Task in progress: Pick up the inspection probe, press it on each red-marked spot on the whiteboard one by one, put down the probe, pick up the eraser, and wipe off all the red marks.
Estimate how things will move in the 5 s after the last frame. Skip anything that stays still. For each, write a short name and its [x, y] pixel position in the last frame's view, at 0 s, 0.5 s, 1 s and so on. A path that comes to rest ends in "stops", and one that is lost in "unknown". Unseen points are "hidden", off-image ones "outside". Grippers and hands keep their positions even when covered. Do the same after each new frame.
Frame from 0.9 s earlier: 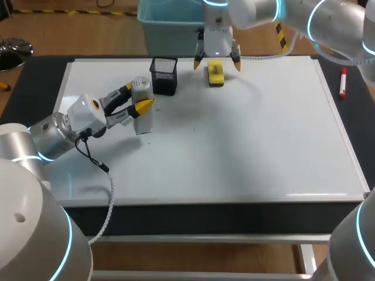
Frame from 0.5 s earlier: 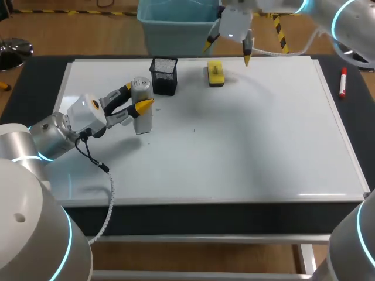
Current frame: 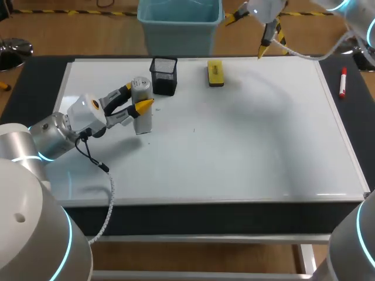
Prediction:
silver cylindrical inspection probe: [142, 105] [142, 105] [142, 105] [141, 105] [128, 70] [129, 47] [138, 37] [145, 32] [151, 34] [157, 35] [161, 39]
robot's left gripper: [143, 91] [143, 91] [143, 91] [143, 90] [128, 53] [130, 32] [138, 19] [145, 16] [151, 18] [159, 19] [163, 24]
robot's right gripper: [244, 42] [256, 32] [261, 33] stops

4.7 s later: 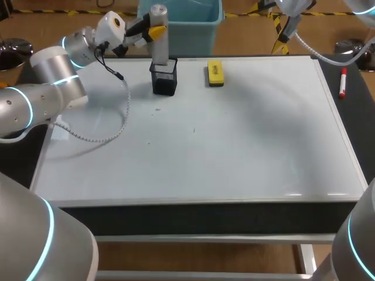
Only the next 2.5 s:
silver cylindrical inspection probe: [159, 35] [162, 43] [165, 51] [166, 56] [167, 60] [167, 64]
robot's left gripper: [161, 19] [165, 27] [169, 35] [170, 42] [170, 48] [169, 45]

